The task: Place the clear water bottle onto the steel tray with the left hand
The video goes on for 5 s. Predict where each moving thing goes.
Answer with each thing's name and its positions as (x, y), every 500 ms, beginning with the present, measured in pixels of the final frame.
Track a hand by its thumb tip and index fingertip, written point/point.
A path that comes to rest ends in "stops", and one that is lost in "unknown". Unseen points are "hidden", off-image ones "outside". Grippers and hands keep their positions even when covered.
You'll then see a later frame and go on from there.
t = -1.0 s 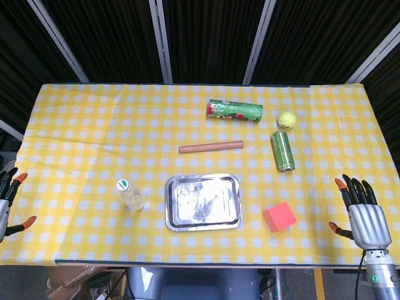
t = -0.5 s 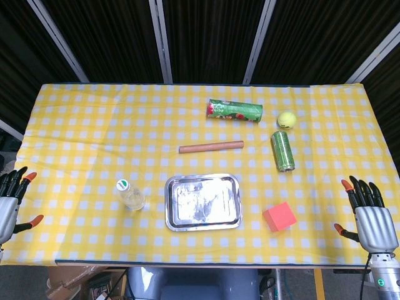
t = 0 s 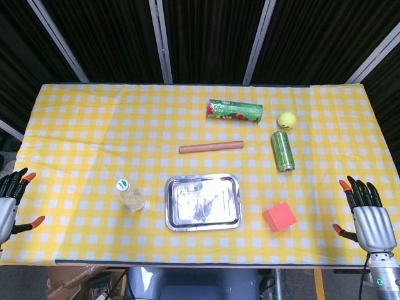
clear water bottle: (131, 196) (131, 196) (131, 196) (131, 196) (131, 197) (133, 196) (144, 182) (173, 182) (189, 183) (169, 182) (185, 188)
left hand: (44, 217)/(36, 174) (82, 210)/(73, 169) (114, 216)/(110, 174) (132, 214)/(129, 174) (139, 205)/(139, 186) (143, 204)/(144, 187) (154, 193)/(154, 174) (182, 194)/(184, 175) (200, 198)/(202, 175) (178, 196)/(178, 174) (194, 201)/(197, 181)

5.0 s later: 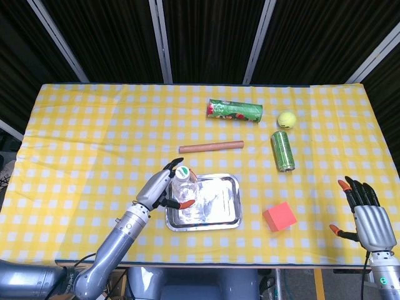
clear water bottle: (185, 188) (184, 191) (180, 189) (215, 206) (173, 196) (151, 189) (187, 192) (195, 194) (196, 196) stops
left hand: (194, 201)/(197, 181) (194, 206)/(197, 182) (189, 204)/(192, 182) (223, 220)/(225, 196) (183, 209)/(183, 187) (162, 202)/(162, 181) (196, 204)/(197, 183) (204, 204)/(204, 185) (204, 208)/(205, 183) (193, 211)/(195, 174) (133, 199)/(130, 161)

